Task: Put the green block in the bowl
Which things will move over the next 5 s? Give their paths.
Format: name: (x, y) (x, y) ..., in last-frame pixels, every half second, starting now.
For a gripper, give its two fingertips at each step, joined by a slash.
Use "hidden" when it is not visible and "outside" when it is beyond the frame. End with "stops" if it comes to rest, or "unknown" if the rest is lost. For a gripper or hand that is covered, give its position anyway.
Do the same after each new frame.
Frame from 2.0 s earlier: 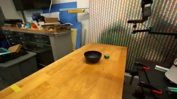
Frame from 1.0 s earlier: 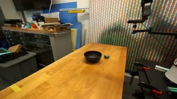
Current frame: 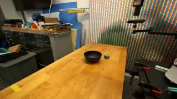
gripper: (136, 15)/(136, 7) (136, 14)/(136, 5) (136, 15)/(136, 6) (134, 20)/(134, 18) (126, 24)/(126, 24) (118, 28)/(116, 29) (117, 31)/(116, 34) (115, 35)/(115, 39) (114, 38)/(114, 42) stops

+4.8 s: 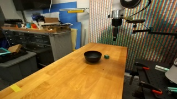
green block: (107, 57) (107, 57) (107, 57) (107, 57) (107, 57) (107, 57) (107, 57) (107, 57) (106, 55) (105, 52) (104, 49)
gripper: (115, 39)/(114, 41) (114, 39)/(115, 43) (111, 44)/(113, 49) (111, 49)/(114, 53) (108, 49)/(111, 53) (106, 54)/(110, 58) (105, 55)/(110, 59) (106, 56)/(109, 59) (106, 56)/(108, 58) (106, 53)/(108, 55) (104, 49)/(105, 51)

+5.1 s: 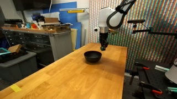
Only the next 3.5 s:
green block: (103, 49) (97, 48) (93, 52) (93, 55) (93, 57) stops
gripper: (102, 48)/(104, 50) (97, 47)/(99, 49) (93, 51)/(95, 53) (92, 56)/(94, 58) (91, 55)/(93, 59) (90, 51)/(92, 55) (92, 45)/(90, 48) (95, 44)/(91, 46)

